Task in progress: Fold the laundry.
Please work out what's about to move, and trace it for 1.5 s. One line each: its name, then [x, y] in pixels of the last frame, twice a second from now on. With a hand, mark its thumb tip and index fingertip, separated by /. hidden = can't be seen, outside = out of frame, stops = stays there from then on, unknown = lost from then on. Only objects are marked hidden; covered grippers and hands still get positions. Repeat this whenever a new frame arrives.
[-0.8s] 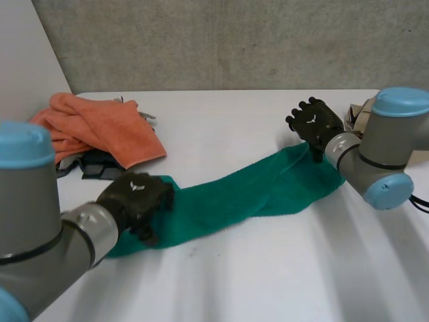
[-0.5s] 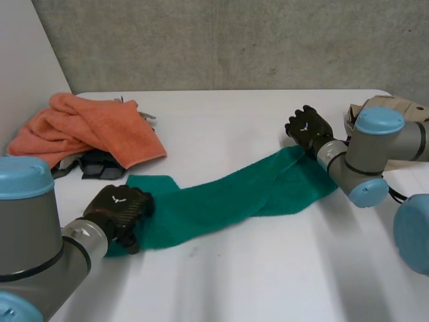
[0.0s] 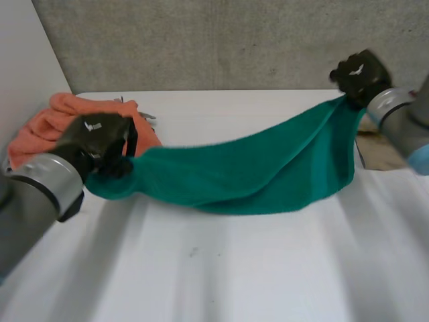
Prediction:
green towel: [251, 168] [242, 195] [237, 216] [245, 215]
left robot hand: [126, 169]/[130, 156] [137, 187]/[146, 159] [145, 209]/[160, 170] [145, 235]/[160, 207]
right robot hand: [351, 104]/[342, 90] [349, 139]/[338, 123] [347, 169]/[335, 153] [343, 176]/[332, 162]

